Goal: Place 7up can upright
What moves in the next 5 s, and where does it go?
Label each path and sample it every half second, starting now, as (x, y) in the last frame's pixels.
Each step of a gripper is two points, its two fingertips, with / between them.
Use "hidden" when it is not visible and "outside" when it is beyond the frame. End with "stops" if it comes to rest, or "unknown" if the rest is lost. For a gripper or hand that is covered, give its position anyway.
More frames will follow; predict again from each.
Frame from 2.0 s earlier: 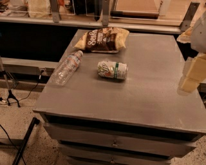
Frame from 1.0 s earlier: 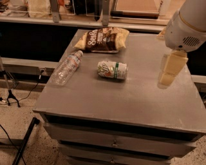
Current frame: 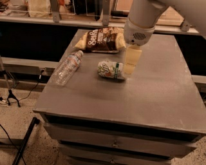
white and green 7up can: (113, 70) (113, 70) (113, 70) (113, 70) (113, 70) (113, 70) (113, 70) (113, 70) (115, 69) (119, 65) (127, 58)
robot gripper with yellow fingers: (127, 76)/(128, 38) (115, 76)/(119, 39) (109, 77)/(113, 42) (106, 82)/(110, 49) (102, 85)/(107, 53) (102, 85)/(107, 55) (103, 81)/(106, 62) (103, 79)/(106, 64) (105, 77)/(108, 63) (109, 74)/(112, 59) (117, 66)/(119, 52)

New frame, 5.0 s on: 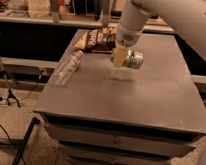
white and green 7up can: (127, 58) (128, 57) (132, 51) (136, 45) (135, 45) (135, 46) (130, 50) (127, 52) (127, 53) (124, 55) (123, 59)
robot gripper with yellow fingers: (117, 66)/(119, 52) (118, 64)/(120, 51) (121, 57)/(122, 43) (123, 50)/(124, 36) (124, 49)/(125, 36) (124, 49)/(125, 36) (121, 52)/(122, 39) (119, 53)/(121, 41) (119, 53)/(120, 41) (117, 55)/(119, 43) (117, 59)/(118, 47)

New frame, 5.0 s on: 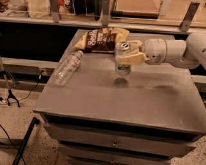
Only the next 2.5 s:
white and green 7up can: (123, 59) (123, 61) (122, 63) stops
robot gripper with yellow fingers: (117, 59)/(118, 47) (117, 63)/(118, 50) (117, 68)/(118, 53) (120, 75)/(120, 52) (127, 78)/(125, 45) (130, 78)/(127, 42)

